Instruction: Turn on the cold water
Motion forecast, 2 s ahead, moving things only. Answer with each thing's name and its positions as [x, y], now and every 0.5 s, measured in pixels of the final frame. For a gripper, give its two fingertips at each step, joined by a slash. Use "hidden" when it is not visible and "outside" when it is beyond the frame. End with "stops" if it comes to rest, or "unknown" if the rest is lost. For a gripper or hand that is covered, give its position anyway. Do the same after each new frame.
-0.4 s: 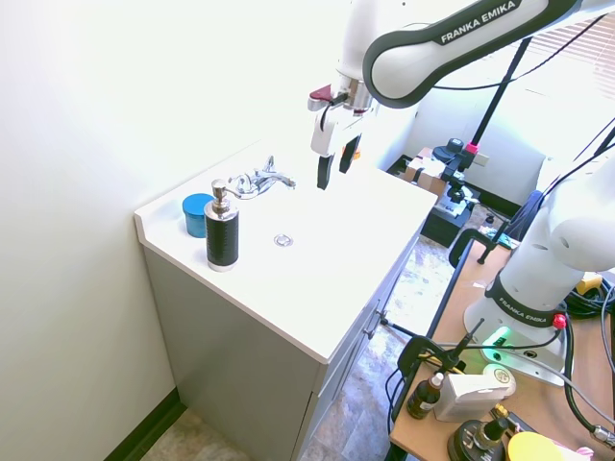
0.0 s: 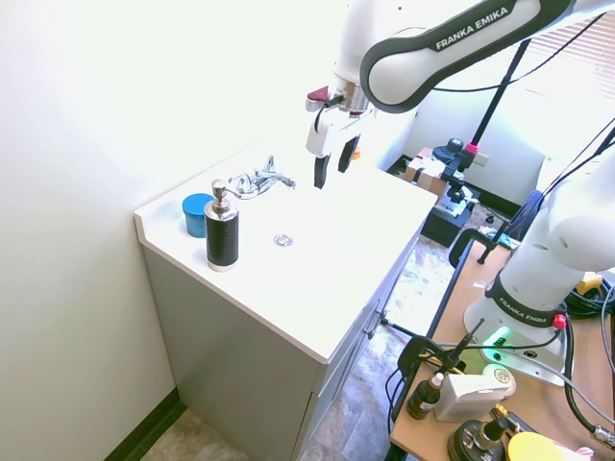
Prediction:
robot gripper: [318, 188]/[341, 173] [285, 148]/[312, 136] [268, 143]/[295, 132] [278, 151]/[304, 139] [287, 159]/[313, 147]

